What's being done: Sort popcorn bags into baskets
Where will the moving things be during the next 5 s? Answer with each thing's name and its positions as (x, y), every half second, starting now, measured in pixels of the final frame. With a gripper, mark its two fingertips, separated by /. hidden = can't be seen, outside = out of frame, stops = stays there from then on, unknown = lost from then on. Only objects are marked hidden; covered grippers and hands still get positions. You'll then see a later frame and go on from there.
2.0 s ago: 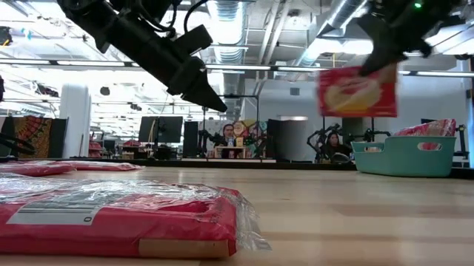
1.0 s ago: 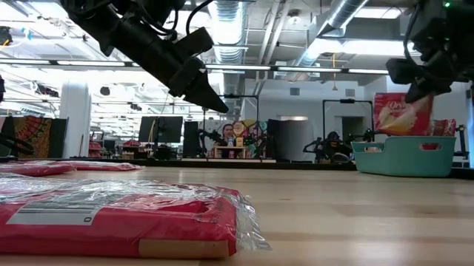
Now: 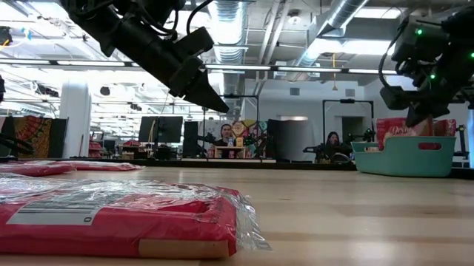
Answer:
red popcorn bag: (100, 166) (100, 166) (100, 166) (100, 166) (100, 166) (102, 165) (105, 165) (108, 164) (118, 167) stops
robot's left gripper: (225, 109)/(228, 111) (225, 109)/(228, 111) (224, 110)/(227, 112) (221, 112)/(224, 115) (171, 100)/(174, 104) (128, 139)/(131, 144) (118, 153)/(121, 156) (116, 177)/(117, 181) (141, 160)/(141, 160) (155, 130)/(155, 131) (118, 146)/(117, 152)
robot's right gripper: (407, 124)/(409, 124) (404, 124)/(410, 124) (409, 124)/(414, 124) (403, 121)/(414, 120) (371, 89)/(385, 90) (333, 53)/(341, 59) (330, 55)/(338, 61) (332, 52)/(338, 58) (326, 58)/(330, 64) (302, 77)/(306, 85) (303, 75)/(307, 83)

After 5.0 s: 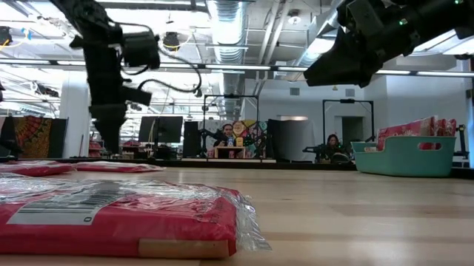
red popcorn bag: (119, 167) (121, 167) (132, 166) (148, 167) (158, 168) (158, 168) (158, 168) (160, 168) (171, 167) (207, 123) (234, 96)
robot's left gripper: (118, 146)/(117, 152) (106, 164)/(106, 171) (110, 173)/(111, 173) (168, 131)/(168, 131) (194, 89)/(194, 89) (194, 83)/(194, 83) (162, 123)/(164, 123) (147, 172)/(130, 181) (148, 180)/(141, 184) (188, 117)/(188, 117) (207, 49)/(207, 49)
robot's right gripper: (303, 75)/(307, 83) (305, 75)/(308, 83) (301, 68)/(304, 77) (295, 51)/(298, 62) (293, 41)/(295, 52) (289, 57)/(291, 63) (283, 100)/(288, 102) (280, 100)/(285, 104) (279, 87)/(284, 94) (279, 70)/(282, 78) (249, 36)/(254, 49)

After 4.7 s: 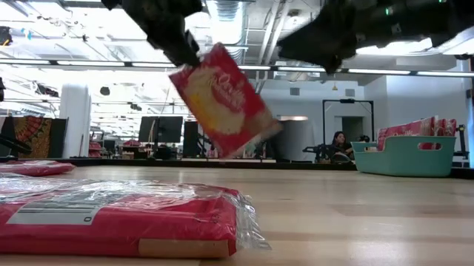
red popcorn bag: (224, 100) (241, 92) (258, 84) (288, 83) (338, 92) (379, 100) (381, 103) (390, 119) (396, 136) (397, 140) (397, 141)
robot's left gripper: (202, 69)/(202, 69) (205, 39)/(205, 39) (210, 35)/(210, 35) (195, 89)/(194, 88) (187, 119)/(187, 118) stops
robot's right gripper: (277, 45)/(278, 56) (237, 47)/(243, 58) (239, 49)/(239, 51) (288, 61)/(288, 61) (335, 75)/(336, 76) (369, 91)/(370, 91) (370, 92)/(371, 92) (381, 112)/(383, 112) (387, 129)/(389, 128) (388, 132)/(392, 132) (387, 134)/(395, 134)

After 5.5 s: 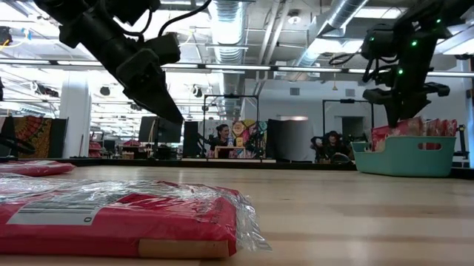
red popcorn bag: (28, 168) (28, 168) (28, 168) (28, 168) (28, 168) (28, 168) (28, 168) (28, 168) (28, 168) (26, 166) (36, 152)
robot's left gripper: (183, 122)/(183, 121) (170, 86)/(170, 81) (173, 95)/(171, 89) (212, 66)/(214, 61) (202, 91)/(208, 90) (158, 135)/(164, 141) (43, 150)/(30, 157) outside outside outside outside
robot's right gripper: (390, 128)/(402, 126) (376, 97)/(386, 99) (335, 43)/(340, 50) (314, 54)/(319, 61) (300, 62)/(306, 71) (290, 74)/(294, 80) (287, 103)/(292, 106) (282, 97)/(288, 101) (281, 92)/(286, 97) (279, 87)/(284, 93) (279, 83)/(283, 89)

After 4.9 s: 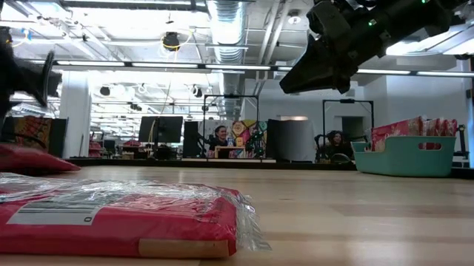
red popcorn bag: (24, 160) (85, 117) (117, 96) (143, 76) (184, 67) (222, 61) (235, 57) (277, 73) (361, 97) (382, 131) (391, 138)
robot's left gripper: outside (68, 88)/(68, 88) (87, 73)/(87, 73) (111, 44)/(111, 44) (142, 42)/(142, 42) (184, 32)/(184, 32) (189, 22)/(189, 22) (196, 71)/(194, 70) (192, 77)/(192, 79) (186, 87)/(184, 88) (185, 88)/(183, 89)
robot's right gripper: (280, 85)/(284, 91) (267, 43)/(269, 51) (267, 23)/(267, 31) (266, 10)/(266, 19) outside outside (243, 10)/(239, 22) (272, 41)/(273, 42) (355, 86)/(355, 86) (373, 121)/(374, 121) (381, 127)/(384, 127)

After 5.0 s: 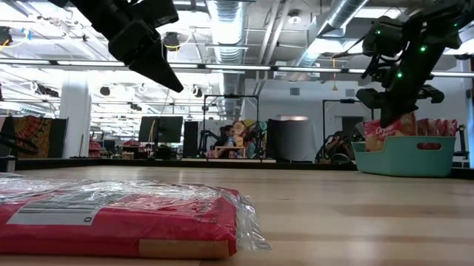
red popcorn bag: (391, 138) (393, 140) (396, 145) stops
red popcorn bag: (100, 219) (100, 219) (100, 219) (100, 219) (100, 219) (107, 218) (141, 211) (159, 198) (177, 186) (170, 181) (204, 133)
robot's left gripper: (185, 88)/(183, 89) (185, 88)/(183, 89) (184, 89)/(182, 91) (166, 97)/(159, 97) (75, 92)/(19, 72) outside (24, 240)/outside (117, 147)/(117, 147) (162, 98)/(162, 98) (167, 100)/(167, 100) (150, 103)/(145, 105)
robot's right gripper: (381, 127)/(384, 127) (381, 127)/(389, 126) (379, 125)/(393, 123) (352, 92)/(363, 93) (298, 60)/(303, 65) (291, 44)/(290, 54) (306, 13)/(303, 26) (305, 59)/(299, 69) (246, 147)/(233, 138) (230, 206)/(228, 201) (233, 106)/(233, 106)

